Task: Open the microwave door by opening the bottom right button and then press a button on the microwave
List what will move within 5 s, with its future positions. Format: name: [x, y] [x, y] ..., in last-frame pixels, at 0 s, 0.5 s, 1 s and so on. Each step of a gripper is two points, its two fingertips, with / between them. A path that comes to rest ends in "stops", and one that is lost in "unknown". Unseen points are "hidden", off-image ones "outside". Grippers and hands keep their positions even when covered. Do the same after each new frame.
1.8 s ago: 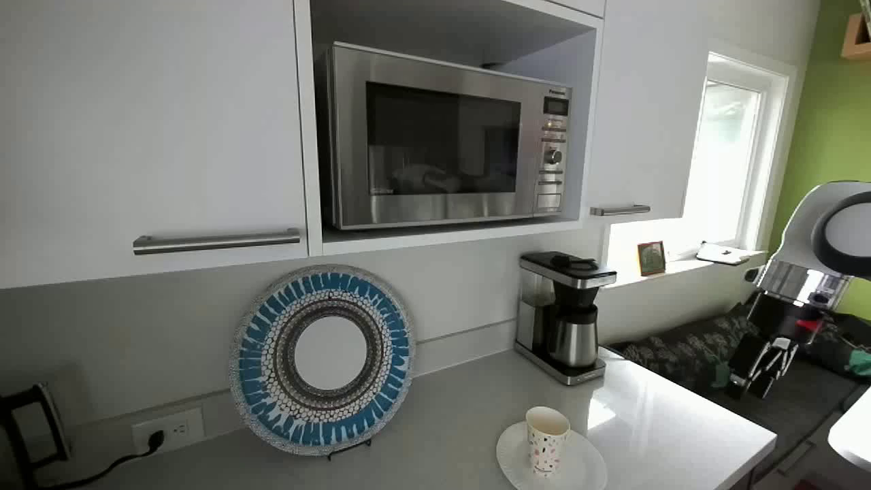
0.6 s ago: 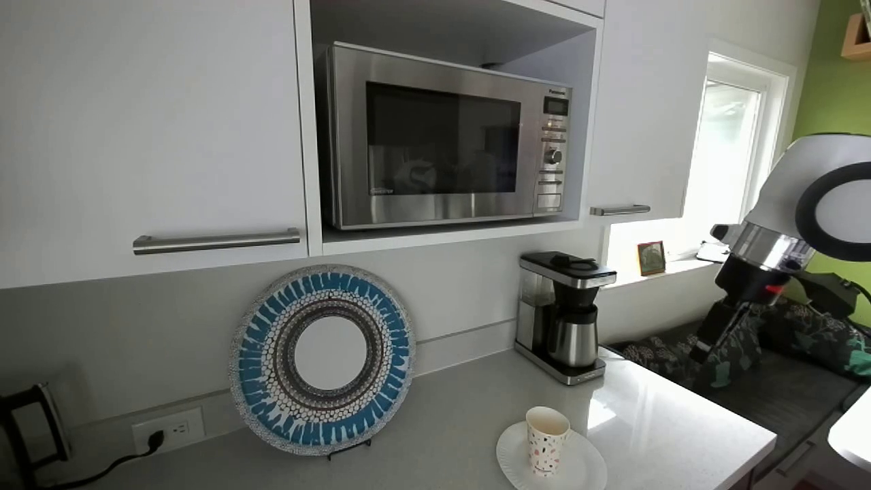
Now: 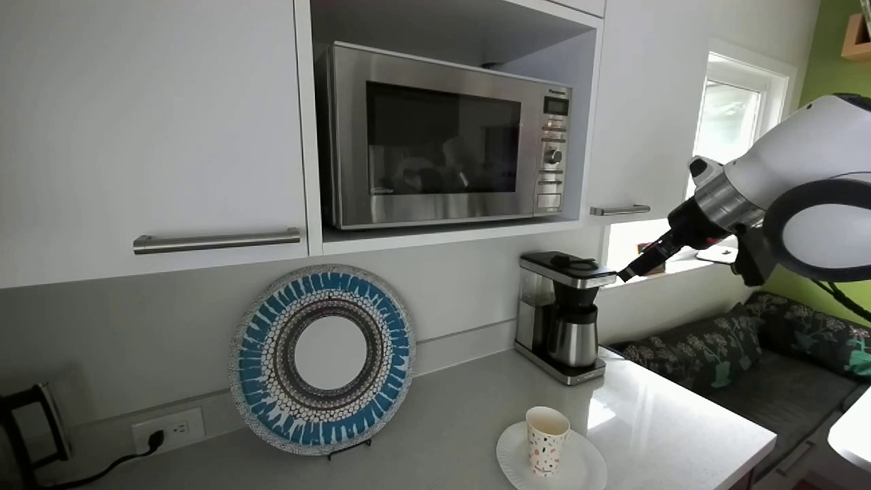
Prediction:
gripper: [642, 261]/[621, 280] [631, 256]/[609, 274] [622, 246]/[595, 253] [605, 222]/[579, 230] [587, 209]/[567, 215] [565, 206]/[561, 207] [558, 201]/[557, 201] [553, 202]/[553, 202] stops

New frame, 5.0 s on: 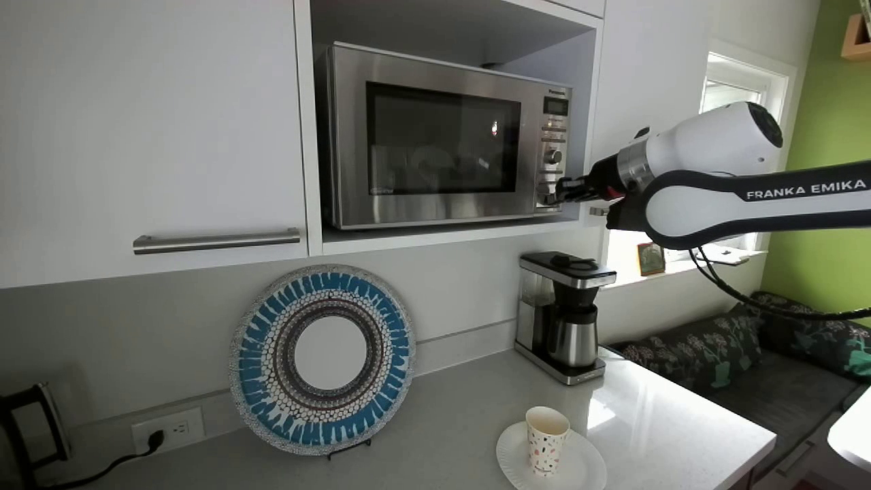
stainless steel microwave door: [438, 139] [440, 138] [442, 138] [444, 137] [446, 137] [448, 137] [451, 137] [452, 137] [457, 137] [464, 137] [472, 137]
gripper: [548, 202]/[548, 202] [546, 202]/[545, 202] [545, 203]/[545, 203] [546, 203]/[545, 203] [556, 208]/[545, 212] [579, 193]/[556, 203] [583, 188]/[559, 197] [589, 190]/[567, 195] [591, 199]/[574, 197] [586, 201]/[580, 193] [596, 198]/[603, 185]

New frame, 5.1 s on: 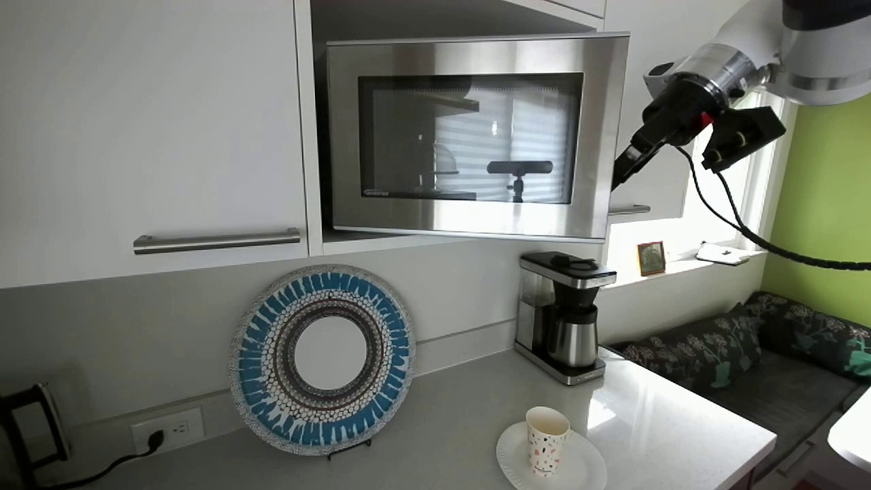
gripper: [598, 197]/[606, 184] [625, 169]/[630, 164] [627, 149]/[620, 152] [600, 171]/[579, 178] [597, 174]/[574, 180] [586, 175]/[563, 180] [574, 184]/[564, 186] [566, 188]/[565, 188] stops

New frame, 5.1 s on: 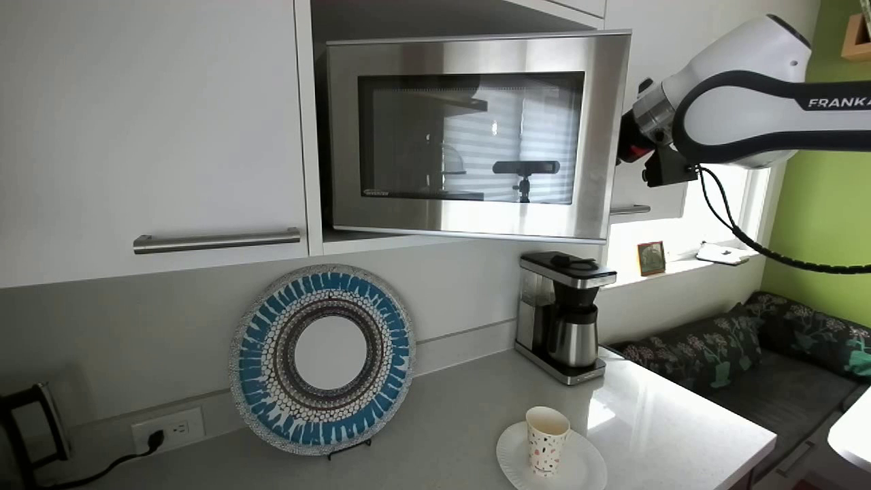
gripper: [563, 184]/[562, 184] [565, 184]/[565, 184] [558, 184]/[558, 184] [553, 184]/[553, 184] [550, 184]/[550, 184] stops

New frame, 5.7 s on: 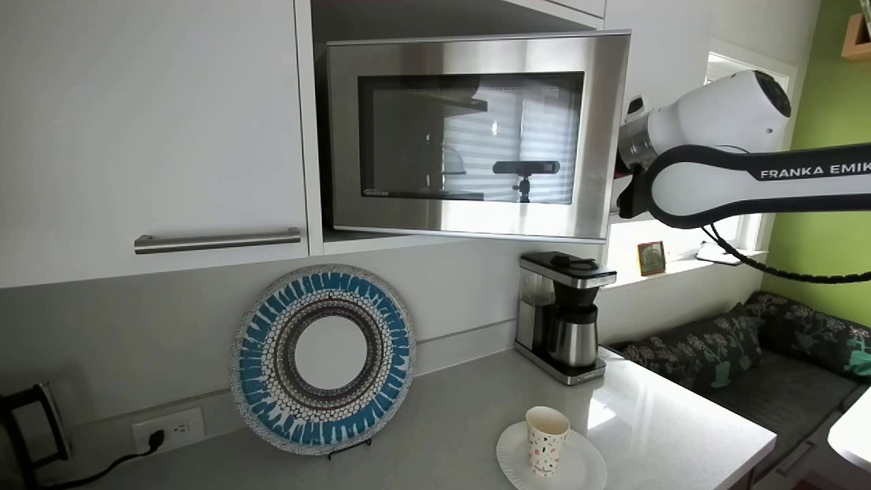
gripper: [546, 186]/[545, 186] [547, 185]/[547, 185] [547, 185]/[547, 185] [547, 185]/[546, 185] [546, 185]/[546, 185] [546, 185]/[545, 185] [546, 185]/[546, 185] [550, 184]/[549, 184] [566, 174]/[556, 175] [590, 167]/[566, 170] [621, 164]/[595, 168]

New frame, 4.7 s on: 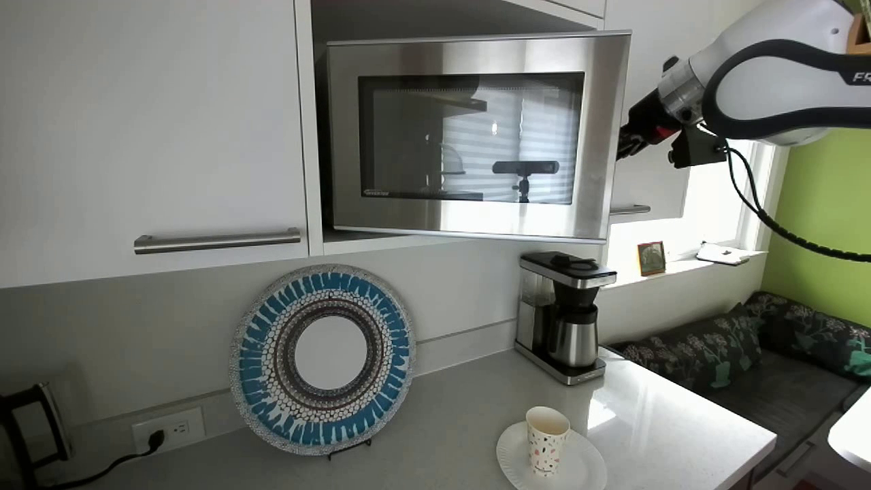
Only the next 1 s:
gripper: [601, 164]/[575, 168] [630, 163]/[604, 167] [652, 151]/[625, 154]

